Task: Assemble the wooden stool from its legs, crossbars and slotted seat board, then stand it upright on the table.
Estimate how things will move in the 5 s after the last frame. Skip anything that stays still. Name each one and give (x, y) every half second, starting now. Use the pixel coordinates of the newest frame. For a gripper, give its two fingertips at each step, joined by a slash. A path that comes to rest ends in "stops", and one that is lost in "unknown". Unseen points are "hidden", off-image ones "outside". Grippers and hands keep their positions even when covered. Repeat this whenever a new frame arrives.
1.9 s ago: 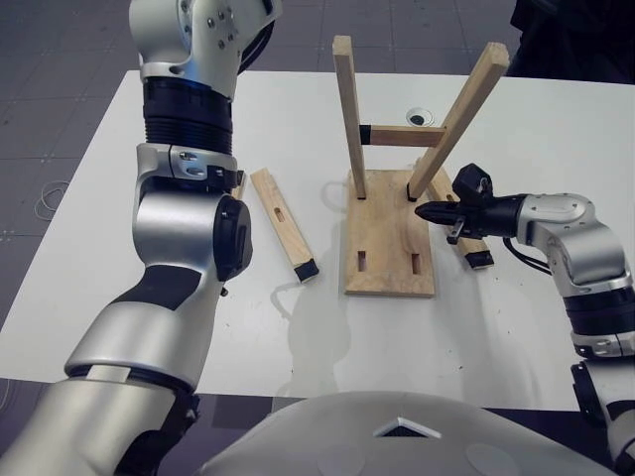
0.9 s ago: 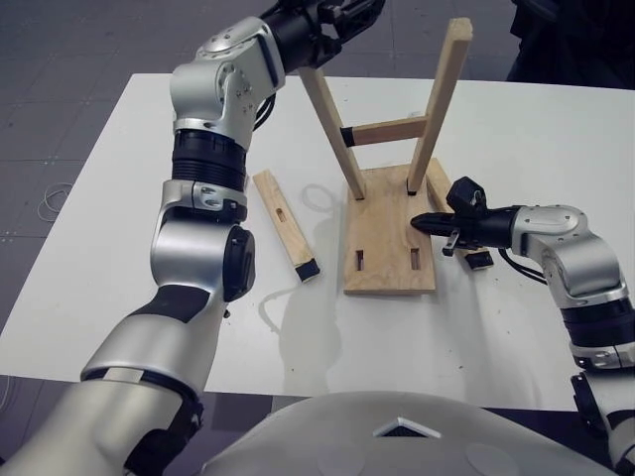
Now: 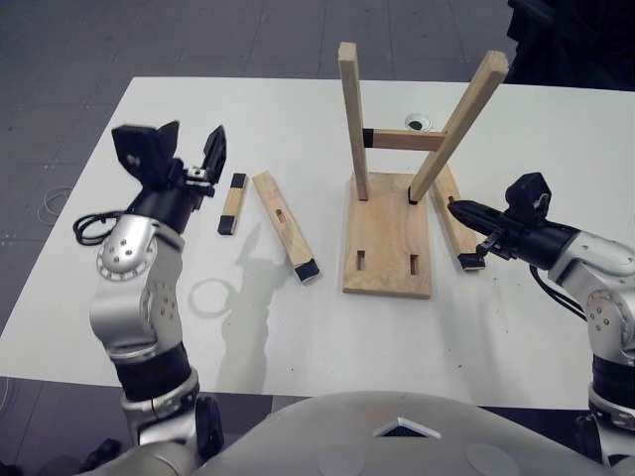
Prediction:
wooden crossbar with black taped ends: (232, 203) (232, 203) (232, 203) (232, 203) (243, 205) (248, 205) (248, 205) (248, 205) (251, 148) (278, 39) (364, 62)
slotted wooden leg with black tip: (455, 212) (455, 212) (455, 212) (455, 212) (455, 212) (459, 211) (470, 217) (480, 223) (486, 227) stops
left gripper: (178, 121)/(221, 125) (188, 204)/(225, 205) (206, 212)/(236, 215) (219, 218)/(237, 219) (229, 219)/(246, 221) (234, 218)/(251, 220) (234, 218)/(251, 220) (234, 218)/(251, 220) (235, 166)/(253, 170) (252, 67)/(275, 77) (319, 88)/(346, 111)
right gripper: (447, 207)/(451, 203) (489, 207)/(497, 203) (503, 185)/(525, 176) (505, 189)/(527, 180) (462, 261)/(496, 241) (461, 249)/(491, 248) (469, 255)/(500, 254) (477, 260)/(509, 260) (484, 213)/(520, 211) (481, 114)/(517, 109) (434, 121)/(442, 116)

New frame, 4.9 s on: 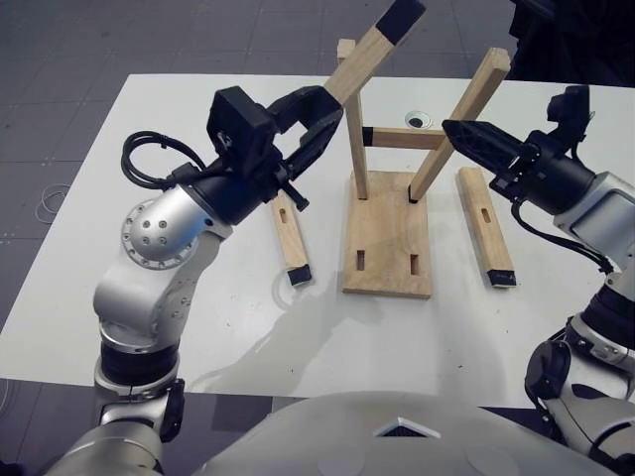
wooden crossbar with black taped ends: (361, 62) (373, 62) (376, 67) (380, 72) (383, 77) (404, 76) (468, 177) (494, 208) (530, 154) (536, 160) (525, 177)
left gripper: (316, 87)/(342, 110) (332, 91)/(358, 114) (336, 96)/(362, 119) (340, 101)/(365, 125) (343, 106)/(369, 130) (309, 115)/(342, 145) (268, 111)/(305, 141) (273, 131)/(307, 158) (277, 141)/(310, 166) (279, 144)/(312, 169) (281, 146)/(314, 170)
right gripper: (443, 124)/(452, 121) (398, 111)/(401, 94) (387, 97)/(392, 85) (375, 82)/(384, 76) (364, 67)/(375, 67) (382, 66)/(392, 66) (448, 178)/(456, 175) (481, 207)/(492, 205) (515, 153)/(528, 152) (519, 159)/(530, 157) (510, 177)/(520, 174)

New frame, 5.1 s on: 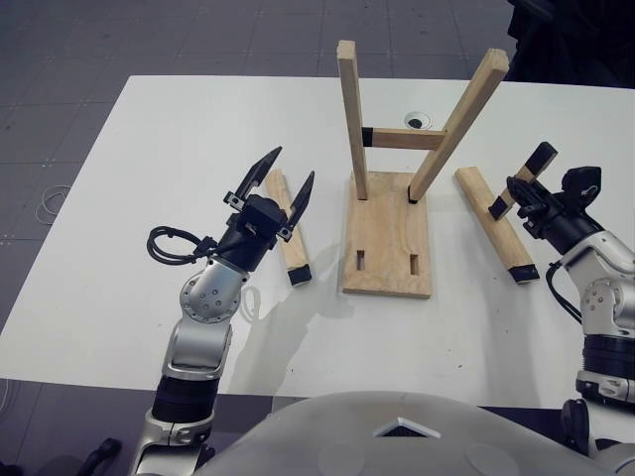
wooden crossbar with black taped ends: (523, 179) (527, 185) (532, 191) (535, 195) (529, 196) (523, 196) (519, 196) stops
slotted wooden leg with black tip: (496, 224) (501, 227) (506, 229) (509, 231) (505, 231) (501, 232) stops
left gripper: (282, 146)/(315, 171) (283, 148)/(316, 172) (285, 150)/(317, 174) (286, 152)/(318, 175) (286, 151)/(318, 175) (286, 150)/(318, 175) (287, 150)/(318, 175) (286, 152)/(318, 176) (286, 154)/(318, 177) (287, 157)/(319, 180) (289, 160)/(319, 182)
right gripper: (508, 179)/(518, 177) (513, 184)/(524, 181) (519, 189)/(530, 186) (523, 190)/(536, 188) (525, 177)/(544, 174) (527, 163)/(551, 161) (532, 145)/(560, 143) (547, 107)/(574, 108) (552, 89)/(577, 91) (540, 99)/(565, 102) (528, 110)/(552, 112)

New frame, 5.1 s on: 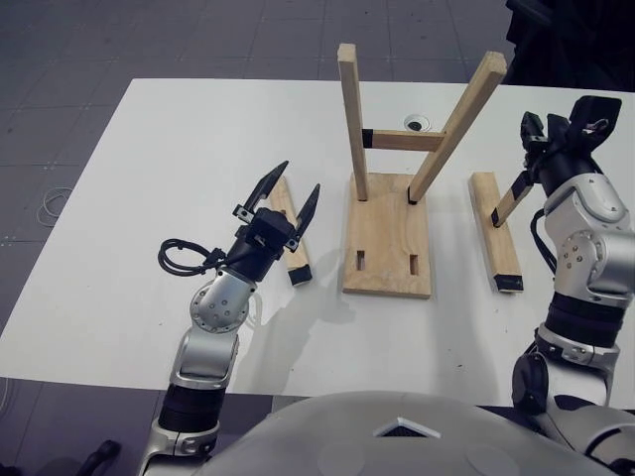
wooden crossbar with black taped ends: (517, 196) (520, 197) (520, 198) (517, 198) (520, 197) (533, 189) (544, 183) hidden hidden (471, 2) (458, 2)
slotted wooden leg with black tip: (498, 232) (498, 232) (498, 232) (496, 232) (498, 231) (508, 223) (512, 200) (491, 116) (470, 32) (392, 48) (375, 69)
left gripper: (289, 161)/(319, 182) (284, 162)/(316, 184) (278, 163)/(309, 185) (278, 166)/(310, 188) (284, 166)/(315, 189) (286, 162)/(317, 185) (288, 152)/(319, 174) (287, 112)/(319, 133) (287, 71)/(319, 92) (330, 122)/(343, 123) (361, 129)/(375, 129)
right gripper: (526, 112)/(550, 114) (578, 66)/(597, 67) (599, 75)/(631, 76) (550, 225)/(588, 221) (500, 243)/(541, 239) (503, 246)/(539, 245) (502, 233)/(533, 235) (485, 160)/(514, 160) (468, 86)/(496, 84) (416, 139)/(439, 125) (401, 155)/(422, 140)

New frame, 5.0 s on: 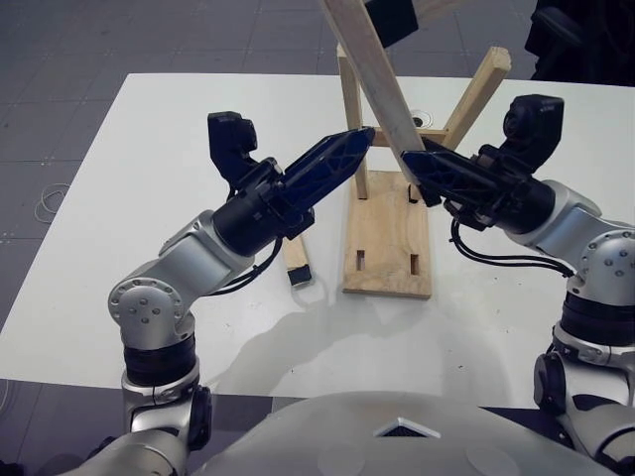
wooden crossbar with black taped ends: (458, 2) (437, 3) (435, 22) (432, 34) (428, 59) (422, 105) (434, 162) (428, 213) (417, 230) stops
slotted wooden leg with black tip: (375, 69) (352, 74) (337, 90) (332, 99) (329, 106) (319, 111) (347, 139) (352, 198) (347, 217) stops
left gripper: (361, 129)/(375, 129) (383, 127)/(399, 126) (375, 124)/(391, 122) (371, 134)/(388, 132) (369, 143)/(384, 149) (368, 162)/(383, 185) (367, 179)/(382, 212) (367, 213)/(377, 248) (362, 227)/(370, 259) stops
right gripper: (401, 155)/(422, 140) (391, 170)/(411, 150) (386, 191)/(402, 168) (384, 205)/(397, 174) (392, 214)/(400, 180) (414, 210)/(414, 188) (435, 266)/(439, 246) (454, 280)/(463, 264) (452, 280)/(460, 262) stops

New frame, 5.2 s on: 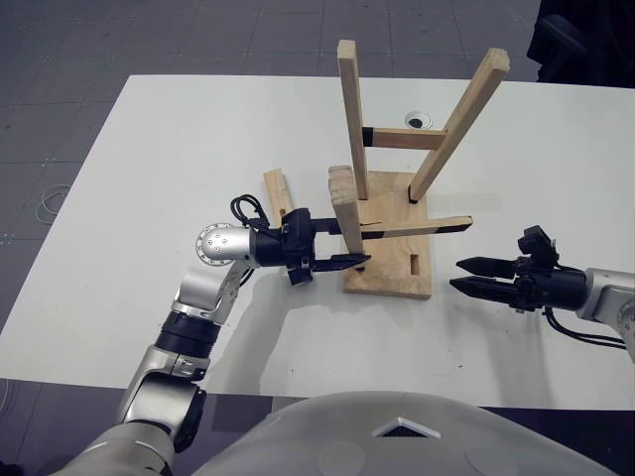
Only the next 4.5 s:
slotted wooden seat board: (387, 234) (382, 240) (376, 246) (376, 250) (380, 250) (379, 250) (380, 247) (383, 239) (385, 235) (387, 234)
wooden stool leg: (354, 119) (349, 124) (344, 128) (348, 130) (360, 128) (360, 128) (356, 126) (350, 123) stops
wooden stool leg: (460, 123) (456, 129) (452, 136) (456, 141) (467, 144) (468, 146) (464, 139) (457, 128) (455, 123) (456, 121)
short wooden crossbar: (404, 139) (399, 145) (394, 151) (397, 155) (408, 155) (408, 156) (404, 152) (400, 144) (399, 140) (400, 138)
wooden crossbar with black taped ends: (417, 227) (403, 240) (389, 253) (384, 258) (390, 255) (389, 259) (390, 260) (400, 249) (406, 243) (409, 242)
slotted wooden leg with black tip: (347, 215) (331, 226) (315, 237) (310, 238) (318, 227) (317, 231) (315, 240) (328, 235) (334, 232) (337, 231)
left gripper: (363, 225)/(371, 257) (356, 235)/(360, 266) (348, 245)/(348, 274) (346, 248)/(344, 276) (348, 242)/(347, 272) (348, 245)/(345, 274) (351, 247)/(347, 275) (358, 241)/(357, 270) (363, 239)/(362, 272) (365, 239)/(364, 279)

